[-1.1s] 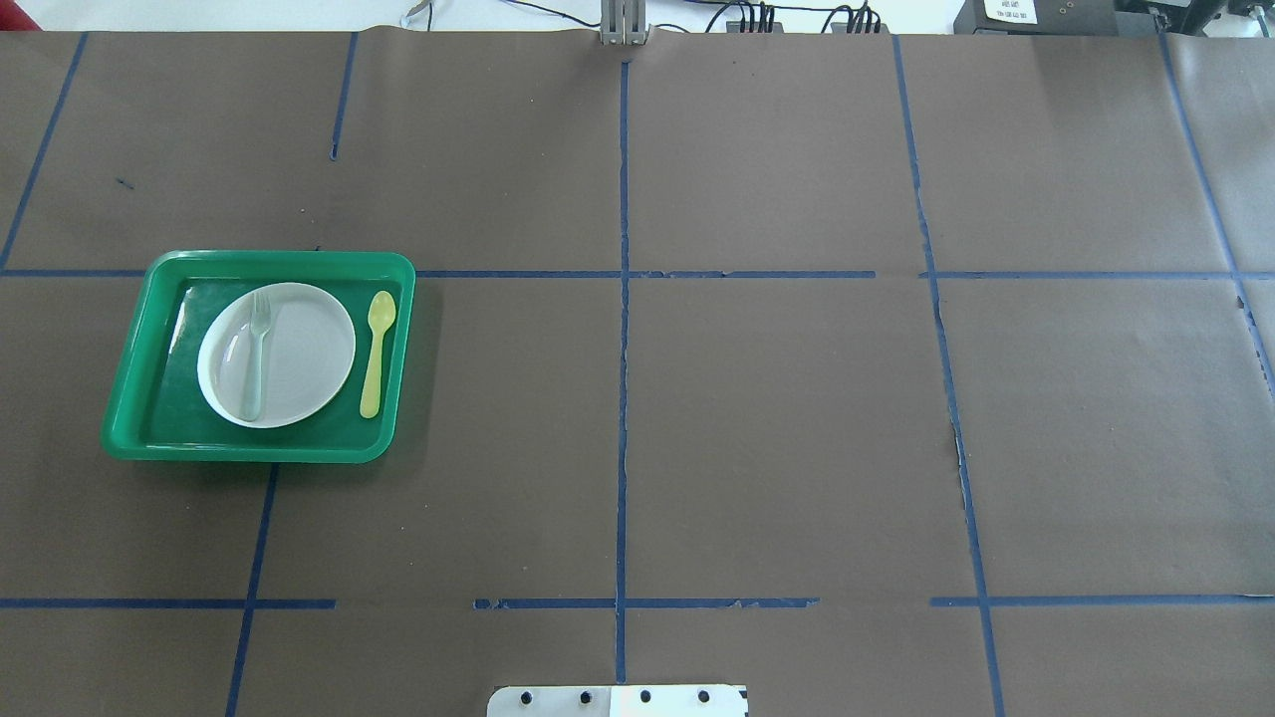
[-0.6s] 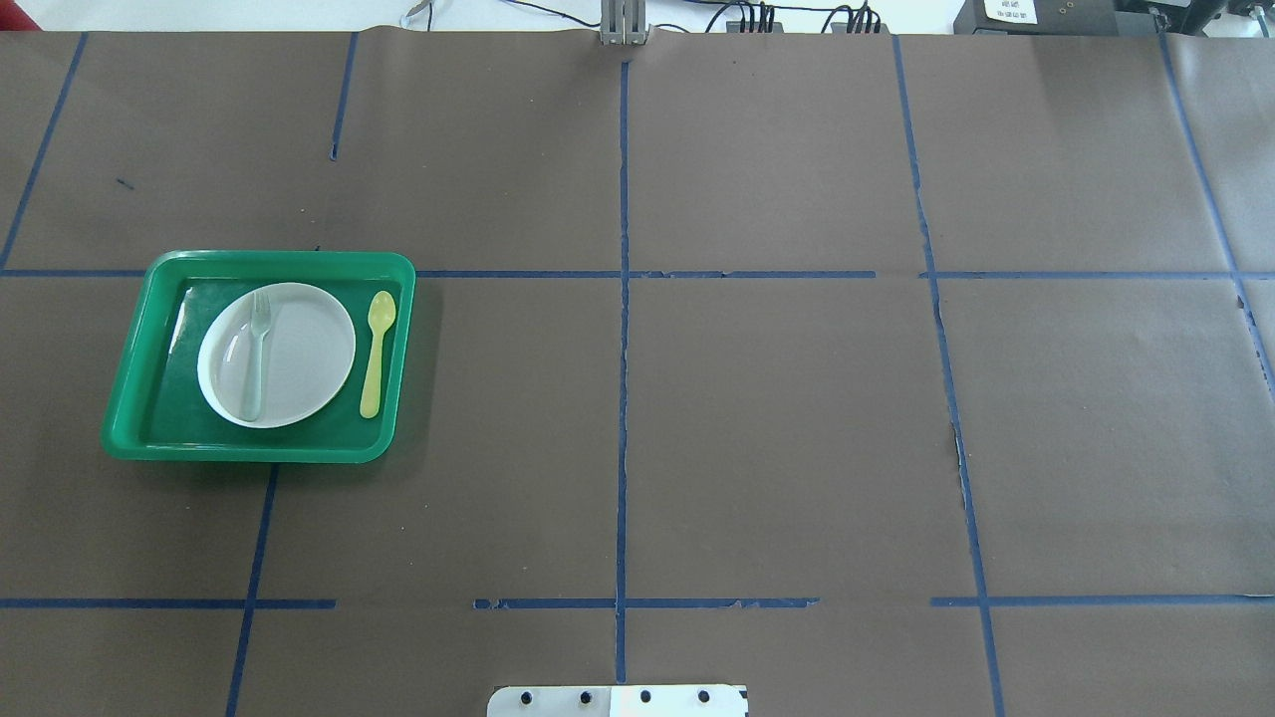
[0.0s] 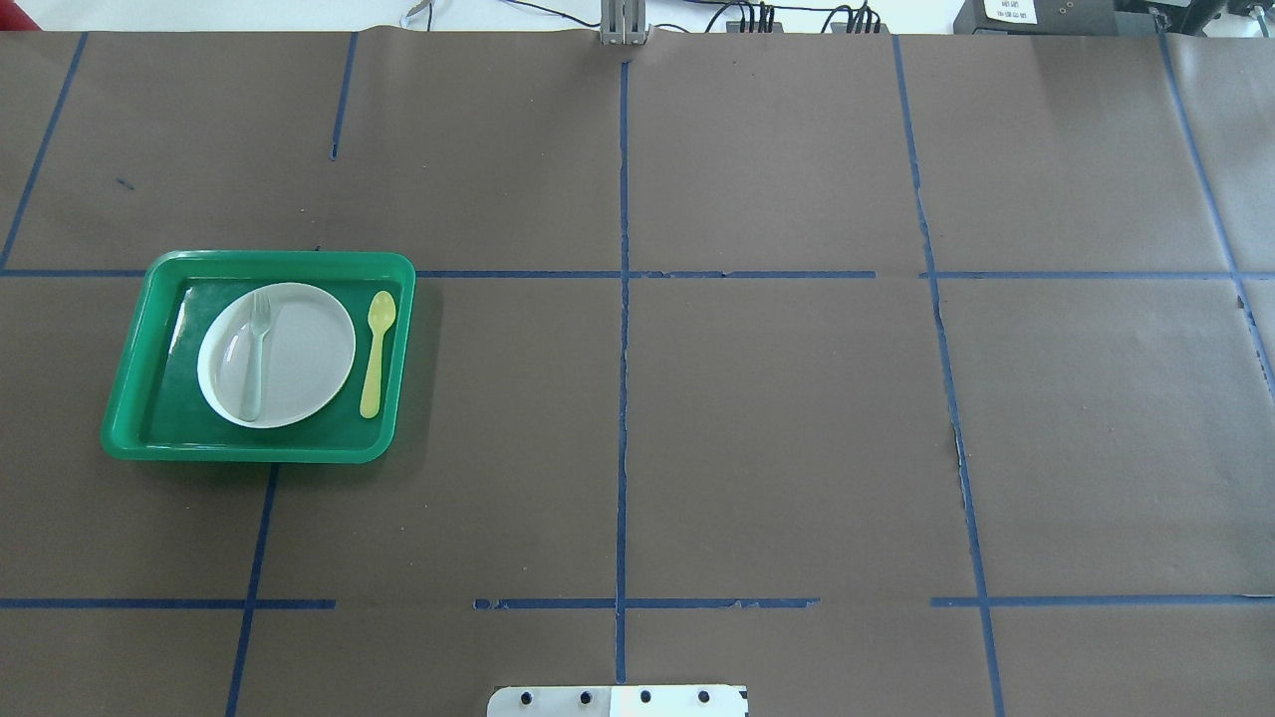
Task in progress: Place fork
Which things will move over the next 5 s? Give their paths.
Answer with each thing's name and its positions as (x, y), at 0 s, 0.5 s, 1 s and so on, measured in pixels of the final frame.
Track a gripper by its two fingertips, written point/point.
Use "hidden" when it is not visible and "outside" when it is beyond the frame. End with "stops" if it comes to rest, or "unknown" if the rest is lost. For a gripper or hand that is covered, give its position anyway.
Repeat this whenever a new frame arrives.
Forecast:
pale green plastic fork: (255, 354) (255, 354) (255, 354) (255, 354) (255, 354) (255, 354) (255, 354) (255, 354) (258, 354) (259, 355) (214, 366)
robot's left gripper: outside outside/(65, 255) (101, 298)/(179, 295) (198, 322)/(272, 317) (230, 335)/(299, 332) (230, 343)/(292, 341) (234, 347)/(287, 345) (238, 350)/(281, 348) (252, 351)/(268, 350) (258, 348)/(270, 347) (212, 359)/(224, 358)

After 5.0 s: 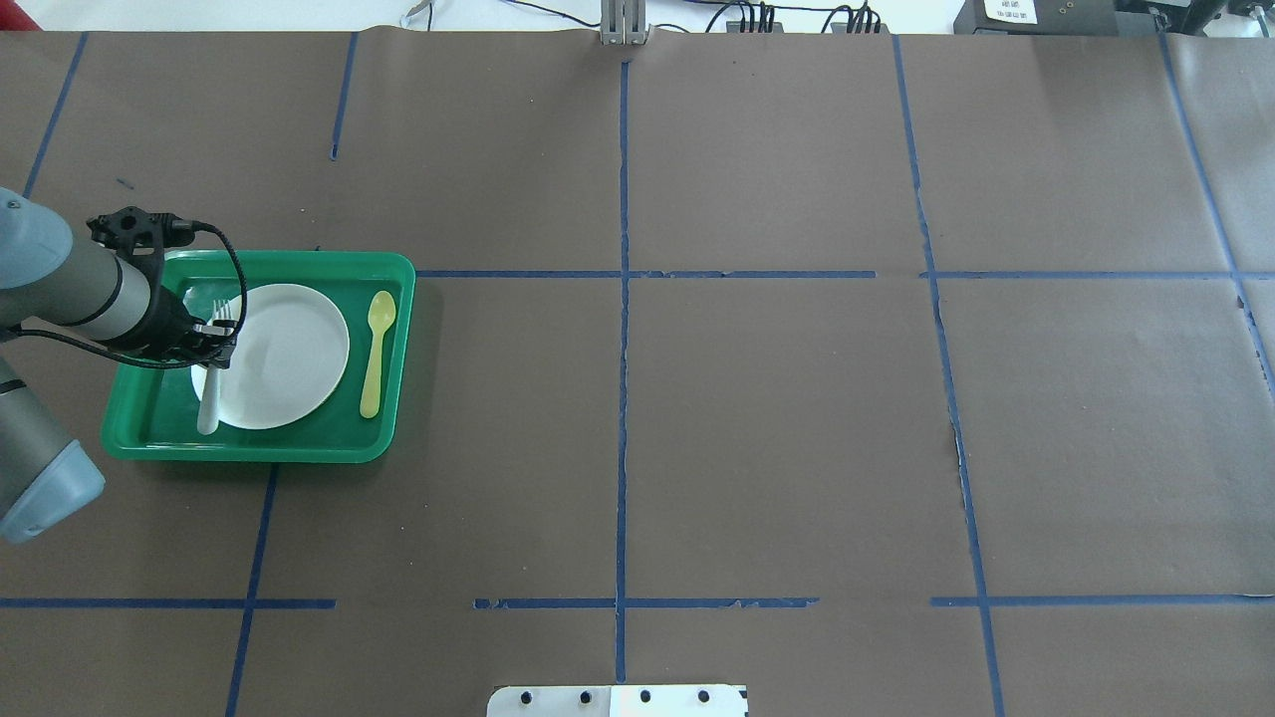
pale green plastic fork: (213, 366) (173, 371) (150, 371) (163, 360) (173, 354) stops
robot's left gripper: (210, 359)/(222, 359) (146, 365)/(159, 365) (148, 363)/(159, 363) (167, 347)/(179, 348) (169, 346)/(181, 346) (155, 343)/(191, 344) (95, 292)/(151, 289) outside/(22, 262) outside outside outside

